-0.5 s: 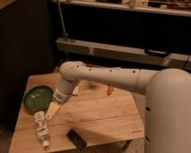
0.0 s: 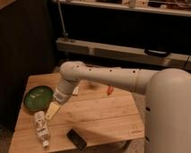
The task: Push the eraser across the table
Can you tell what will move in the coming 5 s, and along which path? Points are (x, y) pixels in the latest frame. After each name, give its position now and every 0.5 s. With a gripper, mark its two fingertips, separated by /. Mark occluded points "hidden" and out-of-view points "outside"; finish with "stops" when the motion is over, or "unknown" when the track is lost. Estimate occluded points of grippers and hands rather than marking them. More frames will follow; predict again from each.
robot's right gripper: (47, 119)/(58, 104) (47, 119)/(58, 104) (47, 119)/(58, 104) (51, 112)/(62, 98) (52, 109)/(63, 95) (54, 106)/(64, 92) (56, 102)/(66, 89) (57, 99)/(66, 86) (58, 95)/(66, 83) (59, 91)/(65, 80) (57, 101)/(64, 86)

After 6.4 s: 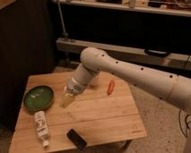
robot's right gripper: (61, 107)/(63, 98) (60, 107)/(61, 105) (53, 131)/(53, 130) (55, 144)/(56, 142) (64, 144)/(64, 142) (63, 148)/(64, 147) (66, 151)/(67, 151) (66, 149)/(66, 148) (66, 148)/(66, 147) (66, 146)/(66, 145) (66, 145)/(67, 143)

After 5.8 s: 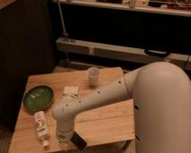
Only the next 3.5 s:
black rectangular eraser: (77, 139) (77, 139) (77, 139) (79, 136) (83, 133) (85, 131) stops
robot's right gripper: (63, 148)/(64, 145) (63, 150)/(64, 148) (66, 150)/(67, 148) (71, 147)/(71, 145) (74, 142)/(75, 141) (78, 139)/(79, 137) (79, 135)/(79, 133) (78, 134)/(79, 132)

